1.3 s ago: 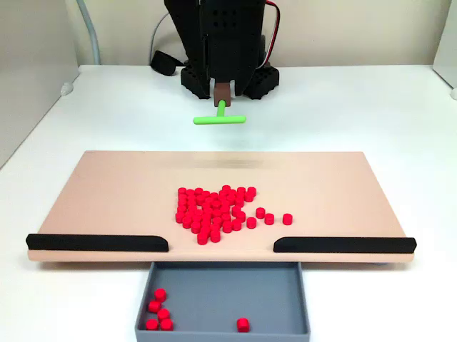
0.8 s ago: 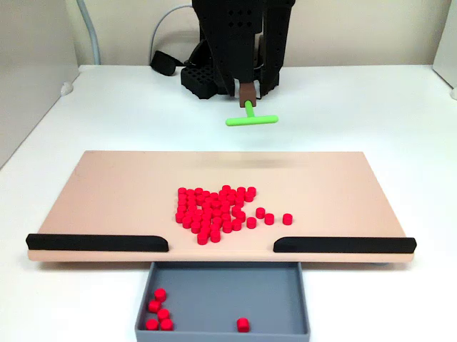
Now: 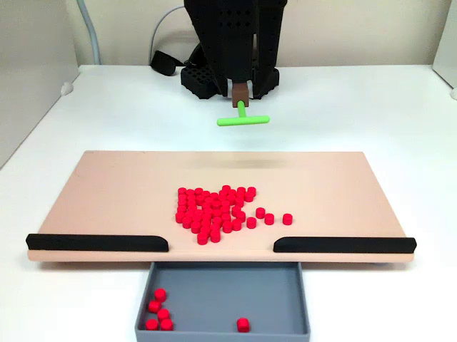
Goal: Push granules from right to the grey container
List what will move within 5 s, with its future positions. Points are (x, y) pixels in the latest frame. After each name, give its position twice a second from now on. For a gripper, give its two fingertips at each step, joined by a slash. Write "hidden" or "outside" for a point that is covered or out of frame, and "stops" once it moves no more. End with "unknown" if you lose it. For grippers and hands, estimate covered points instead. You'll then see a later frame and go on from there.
green T-shaped pusher with brown handle: (242, 107) (242, 109) (238, 109) (170, 117) (112, 134) (112, 171) (119, 199) (130, 205) (139, 208) (150, 211) (152, 217)
gripper: (230, 92)/(238, 92) (230, 94)/(237, 94) (224, 94)/(232, 94) (146, 92)/(154, 90) (75, 127)/(81, 124) (83, 174)/(89, 170) (81, 194)/(87, 189) (93, 204)/(98, 199) (102, 209)/(107, 203) (113, 212)/(118, 206) (117, 222)/(121, 216)

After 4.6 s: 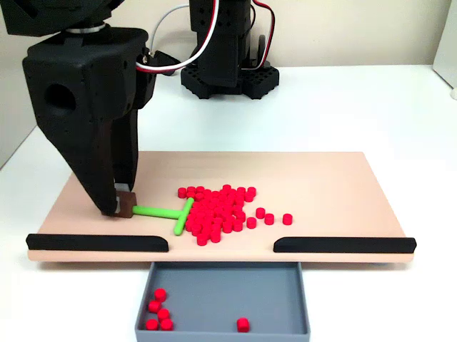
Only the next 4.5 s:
green T-shaped pusher with brown handle: (152, 212) (152, 218) (157, 225) (168, 231) (170, 239) (178, 197) (208, 128) (220, 101) stops
gripper: (117, 214)/(121, 208) (119, 222)/(123, 215) (123, 223)/(130, 217) (135, 224)/(143, 219) (143, 224)/(153, 220) (155, 180)/(167, 179) (203, 96)/(213, 97) (212, 85)/(220, 85) (208, 82)/(216, 82) (211, 88)/(219, 88)

